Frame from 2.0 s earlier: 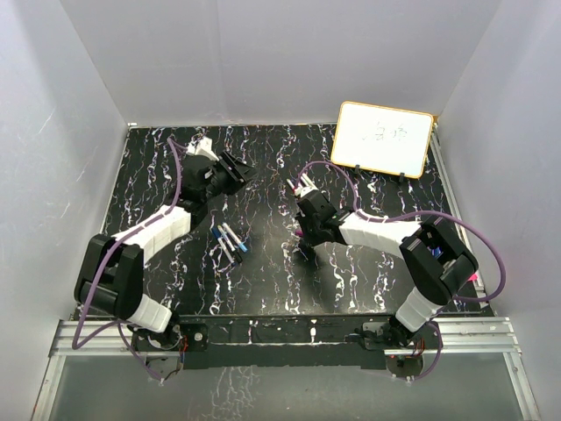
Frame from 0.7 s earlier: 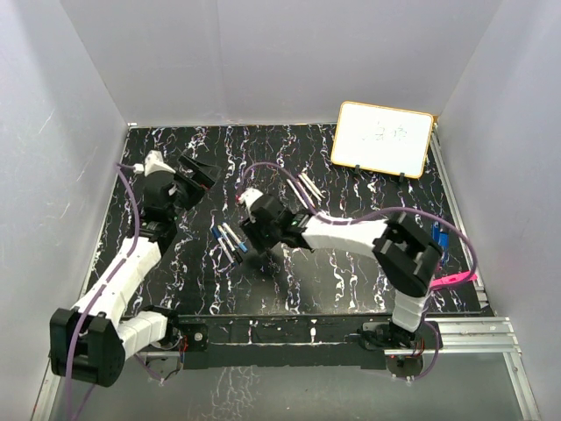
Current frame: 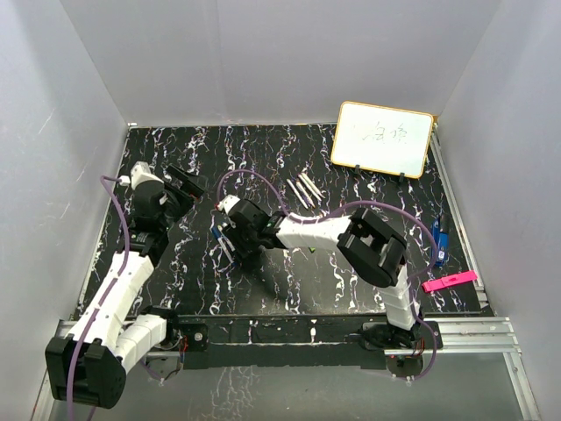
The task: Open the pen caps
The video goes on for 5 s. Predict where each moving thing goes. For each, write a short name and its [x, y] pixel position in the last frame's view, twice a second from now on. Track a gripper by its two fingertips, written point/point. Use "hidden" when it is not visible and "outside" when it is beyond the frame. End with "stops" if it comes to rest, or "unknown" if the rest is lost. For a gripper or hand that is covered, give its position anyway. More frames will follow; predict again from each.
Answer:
white pen body with light blue tip: [233, 236] [233, 236] hidden [249, 204] [248, 200] [247, 198] [246, 198] [245, 198] [245, 197] [245, 196] [249, 186]
robot's left gripper: [186, 198]/[204, 177] [183, 201]/[201, 180] [193, 201]/[212, 183] [222, 207]/[238, 191] [245, 212]/[258, 201] [250, 206]/[254, 202] [252, 204]/[254, 203] [253, 204]/[255, 203] [255, 203]/[256, 201] [257, 202]/[258, 201] [257, 197]/[258, 196]
robot's right gripper: [239, 249]/[249, 239] [239, 247]/[245, 242] [247, 241]/[250, 239] [255, 220]/[259, 218] [254, 217]/[257, 215] [253, 217]/[256, 215] [248, 221]/[261, 213] [247, 221]/[263, 210] [250, 220]/[261, 213] [254, 220]/[258, 217] [256, 217]/[260, 215]

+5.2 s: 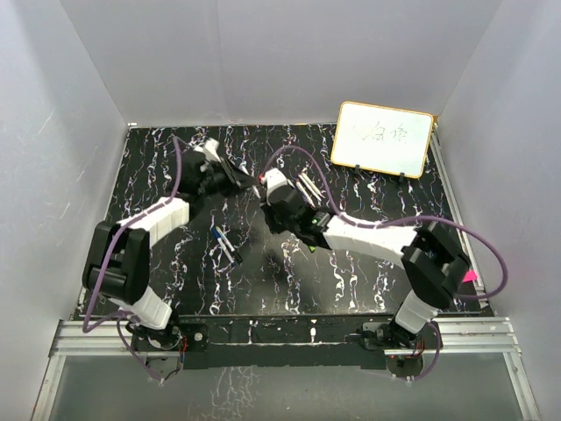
white pen body with light blue tip: [251, 182] [230, 166] [259, 187] [280, 193] hidden hidden hidden hidden [294, 196] stops
robot's left gripper: [255, 181]/[256, 180] [231, 155]/[233, 153] [268, 185]/[270, 183] [285, 197]/[286, 195] [292, 197]/[293, 195] [291, 202]/[294, 198] [290, 201]/[295, 195] [277, 175]/[284, 169] [255, 190]/[264, 183] [210, 188]/[227, 170] [190, 199]/[207, 179]
robot's right gripper: [266, 220]/[270, 218] [284, 237]/[288, 234] [302, 224]/[307, 223] [306, 220]/[311, 219] [307, 223]/[311, 222] [304, 226]/[309, 225] [303, 232]/[307, 230] [300, 241]/[305, 239] [297, 242]/[306, 238] [259, 235]/[269, 228] [237, 253]/[246, 244]

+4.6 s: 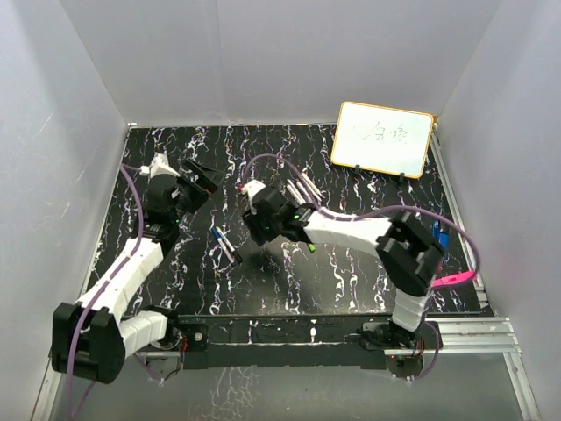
robot's left gripper: [206, 191]/[223, 172] [188, 200]/[206, 180] [182, 205]/[199, 184] [180, 206]/[196, 185] [179, 206]/[195, 185] [190, 202]/[206, 183] [226, 205]/[241, 190] [246, 209]/[261, 197] [253, 210]/[263, 205] stops
robot's right gripper: [253, 238]/[263, 230] [236, 253]/[245, 244] [232, 257]/[241, 248] [232, 258]/[240, 249] [237, 255]/[241, 251] [245, 247]/[248, 244] [256, 226]/[260, 224] [257, 225]/[261, 223] [258, 220]/[262, 218] [257, 216]/[261, 214] [260, 221]/[264, 219]

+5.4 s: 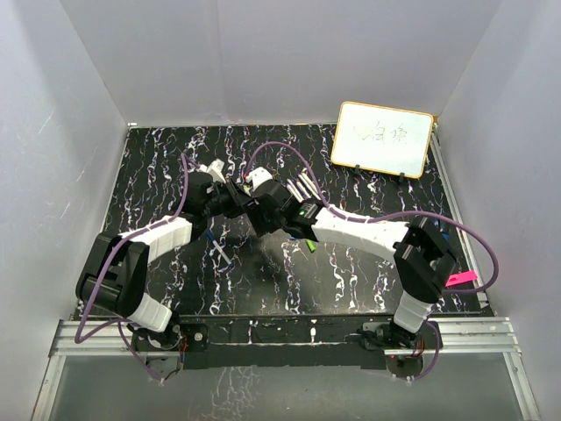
white pen body with green end: [252, 198] [252, 198] [251, 196] [250, 194] [243, 181] [231, 164] [241, 186] [261, 192] [272, 196] [279, 195] [287, 195]
robot's left gripper: [258, 204]/[260, 203] [258, 204]/[259, 203] [259, 201]/[260, 200] [259, 200]/[260, 199] [262, 192]/[263, 191] [235, 158]/[237, 156] [243, 183]/[245, 182] [265, 193]/[266, 192] [277, 192]/[278, 190] [280, 198]/[281, 196] [280, 200]/[283, 196]
robot's right gripper: [254, 225]/[269, 216] [253, 225]/[270, 215] [256, 227]/[264, 222] [258, 224]/[262, 222] [263, 217]/[267, 215] [278, 235]/[282, 232] [287, 244]/[291, 242] [296, 247]/[300, 245] [298, 250]/[303, 248] [296, 251]/[304, 247] [296, 241]/[304, 238]

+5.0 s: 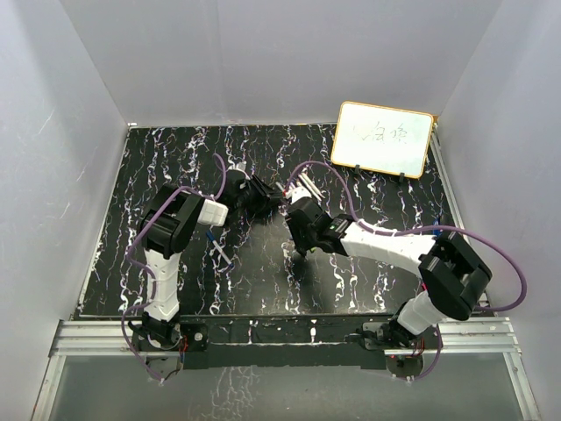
white pen body with dark blue tip: [221, 251] [221, 251] [221, 251] hidden hidden hidden hidden [250, 214] [250, 214] hidden hidden
dark blue pen cap: [210, 236] [210, 236] [210, 236] [210, 235] [207, 237] [208, 234] [231, 209] [239, 199] hidden hidden hidden
robot's left gripper: [280, 200]/[283, 196] [272, 192]/[277, 186] [204, 189]/[220, 169] [170, 212]/[187, 188] [163, 220]/[180, 195] [160, 220]/[177, 195] [194, 210]/[213, 191] [228, 198]/[241, 186] [238, 204]/[248, 194] [245, 201]/[248, 198] [246, 199]/[248, 198]
robot's right gripper: [296, 241]/[304, 238] [293, 239]/[304, 234] [247, 242]/[262, 231] [223, 259]/[235, 247] [220, 261]/[227, 254] [224, 254]/[227, 251] [247, 230]/[251, 228] [253, 223]/[256, 221] [253, 223]/[256, 221] [252, 224]/[255, 222] [246, 226]/[260, 218]

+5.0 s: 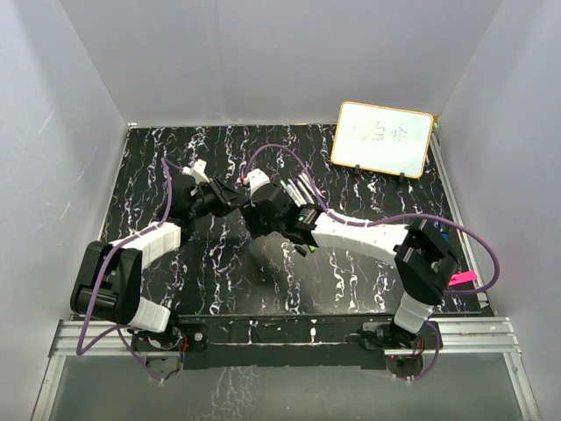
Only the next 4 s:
white pen body with dark blue tip: hidden hidden [260, 221] [260, 220] [259, 218] [265, 224] [273, 231] hidden hidden
robot's left gripper: [246, 199]/[248, 198] [254, 202]/[256, 201] [257, 202]/[258, 200] [254, 200]/[256, 198] [252, 195]/[253, 194] [253, 194]/[254, 193] [225, 176]/[227, 174] [230, 175]/[232, 173] [241, 190]/[243, 188]
robot's right gripper: [247, 225]/[259, 218] [248, 225]/[259, 218] [255, 220]/[258, 218] [255, 220]/[258, 218] [253, 216]/[257, 214] [256, 218]/[260, 216] [267, 231]/[270, 229] [279, 223]/[283, 222] [284, 229]/[288, 228]

